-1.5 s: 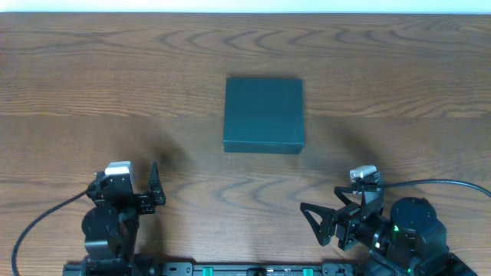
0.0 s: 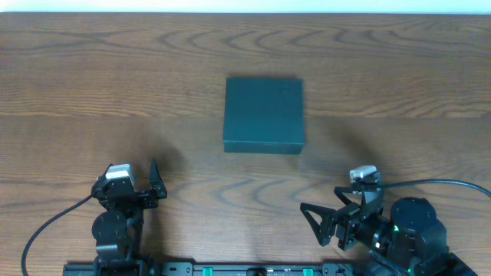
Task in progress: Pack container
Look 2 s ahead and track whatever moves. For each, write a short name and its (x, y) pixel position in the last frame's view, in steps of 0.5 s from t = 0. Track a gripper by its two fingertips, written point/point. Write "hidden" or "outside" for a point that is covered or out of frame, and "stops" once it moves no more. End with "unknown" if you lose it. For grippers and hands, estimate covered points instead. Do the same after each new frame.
right gripper: (301, 205)/(335, 189) (306, 207)/(344, 184) (301, 205)/(336, 183) stops

